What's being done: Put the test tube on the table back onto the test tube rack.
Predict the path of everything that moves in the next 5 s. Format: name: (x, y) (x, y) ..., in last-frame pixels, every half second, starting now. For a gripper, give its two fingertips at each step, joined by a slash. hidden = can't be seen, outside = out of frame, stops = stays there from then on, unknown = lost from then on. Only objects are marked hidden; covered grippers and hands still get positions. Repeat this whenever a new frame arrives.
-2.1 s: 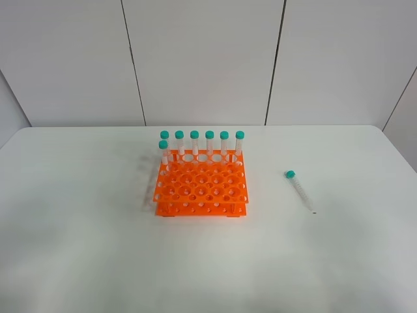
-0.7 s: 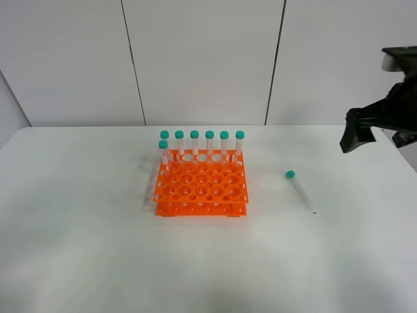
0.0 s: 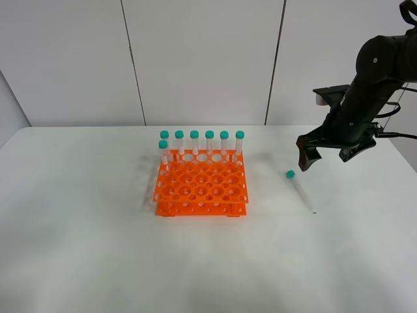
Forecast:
clear test tube with teal cap: (300, 190) (300, 190) (300, 190) (300, 190) (300, 190) (300, 190) (300, 190) (304, 178) (311, 153) (328, 145) (302, 156)
right gripper: (303, 170)/(344, 160) (305, 176)/(345, 168) (298, 186)/(336, 179) (295, 191)/(332, 185) (293, 197)/(329, 190) (288, 201)/(323, 193) (287, 200)/(320, 192) (294, 190)/(319, 184) (308, 169)/(321, 166) (328, 162)/(336, 159) (306, 175)/(308, 168)

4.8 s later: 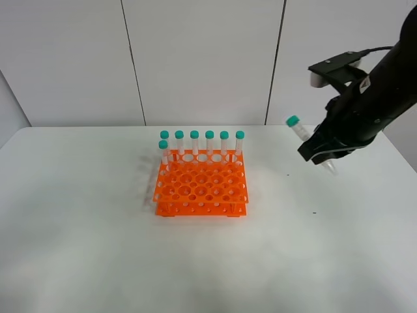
clear test tube with teal cap: (312, 145) (280, 179) (249, 173) (244, 165) (238, 167) (234, 171) stops
left gripper: outside outside outside (121, 116)/(97, 131) (177, 120)/(153, 137) (229, 131)/(203, 148) (237, 135)/(212, 151) (234, 135)/(214, 147) (228, 138)/(218, 144) stops
right gripper: (315, 162)/(320, 157) (288, 203)/(282, 192) (256, 196)/(250, 186) (249, 187)/(243, 178) (242, 189)/(237, 180) (238, 193)/(233, 184) (238, 194)/(233, 185) (238, 194)/(233, 185) (237, 193)/(233, 184) (222, 201)/(248, 167) (269, 182)/(295, 161)

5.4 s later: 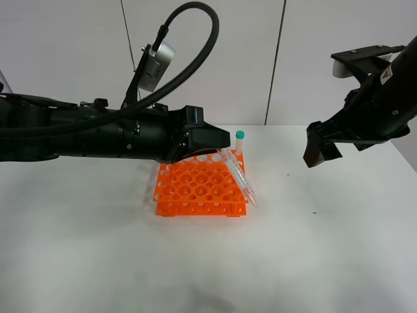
clear test tube with teal cap: (235, 172) (235, 172) (235, 172) (236, 173) (236, 173) (220, 163) (193, 148) (166, 132) (138, 119) (176, 138) (183, 145)
left gripper: (229, 139)/(220, 144) (229, 139)/(220, 144) (229, 139)/(220, 144) (230, 140)/(220, 144) (230, 140)/(220, 144) (215, 131)/(206, 135) (190, 116)/(181, 119) (165, 101)/(157, 104) (135, 110)/(141, 94) (184, 121)/(179, 109) (199, 133)/(192, 122)
right gripper: (309, 166)/(334, 156) (340, 183)/(370, 170) (372, 212)/(403, 199) (401, 287)/(416, 284) outside outside outside outside outside outside outside

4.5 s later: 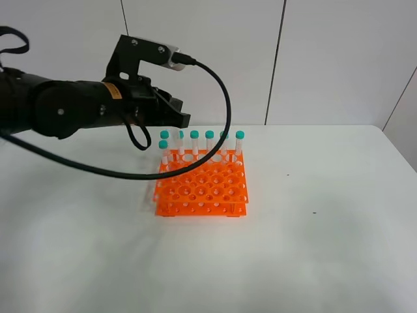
clear test tube with teal cap: (178, 138) (183, 144) (174, 134) (177, 138) (180, 141) (181, 146) (181, 149) (181, 150) (180, 151) (180, 157) (180, 160)
left gripper: (186, 121)/(180, 110) (199, 132)/(192, 121) (189, 117)/(180, 108) (192, 122)/(184, 113) (196, 126)/(188, 118) (198, 131)/(189, 123) (197, 134)/(189, 126) (197, 136)/(188, 126) (195, 138)/(186, 128) (196, 146)/(188, 135) (197, 149)/(188, 139)

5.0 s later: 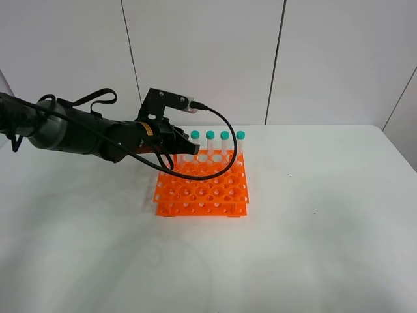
left gripper: (197, 149)/(188, 139) (197, 150)/(188, 139) (197, 154)/(188, 143) (197, 154)/(188, 143) (197, 148)/(188, 135) (184, 118)/(176, 105) (127, 138)/(141, 133) (71, 158)/(106, 160) (29, 201)/(52, 203) (0, 233)/(10, 235) outside

